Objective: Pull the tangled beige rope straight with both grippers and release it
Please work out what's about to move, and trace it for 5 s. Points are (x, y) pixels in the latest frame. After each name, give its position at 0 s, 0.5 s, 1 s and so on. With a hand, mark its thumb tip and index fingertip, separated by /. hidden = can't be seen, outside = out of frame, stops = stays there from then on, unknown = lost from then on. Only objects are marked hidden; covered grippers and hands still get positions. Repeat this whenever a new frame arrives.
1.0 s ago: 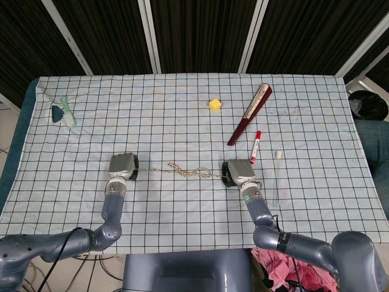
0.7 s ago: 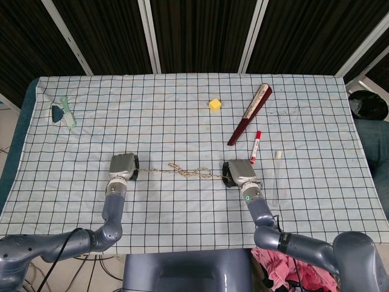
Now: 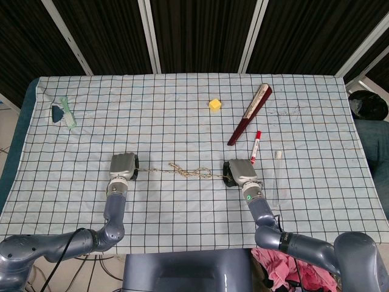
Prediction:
beige braided rope: (186, 173) (187, 170) (188, 158) (193, 152) (197, 152) (200, 159) (201, 159) (203, 159) (202, 161) (192, 165) (192, 165)
left robot hand: (137, 172)/(137, 168) (136, 168)/(137, 164) (131, 158)/(132, 154) (120, 154)/(122, 150) (109, 151)/(110, 148) (104, 153)/(105, 149) (100, 156)/(101, 152) (94, 158)/(95, 154) (93, 162)/(94, 159) (97, 164)/(97, 160) (98, 170)/(94, 142)
right robot hand: (224, 178)/(226, 175) (226, 173)/(226, 170) (235, 160)/(236, 156) (253, 155)/(254, 151) (280, 152)/(281, 148) (294, 153)/(295, 149) (301, 157)/(302, 153) (312, 161)/(313, 157) (311, 164)/(312, 161) (303, 172)/(303, 158) (311, 173)/(313, 150)

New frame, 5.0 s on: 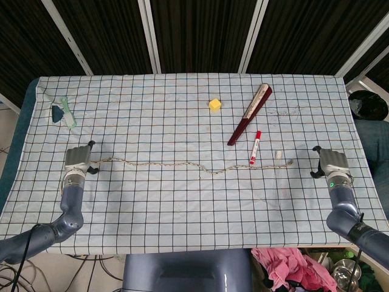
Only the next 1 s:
left robot hand: (98, 170)/(94, 142) (97, 166)/(92, 133) (87, 161)/(82, 122)
right robot hand: (311, 173)/(313, 150) (324, 159)/(329, 134) (340, 150)/(347, 118)

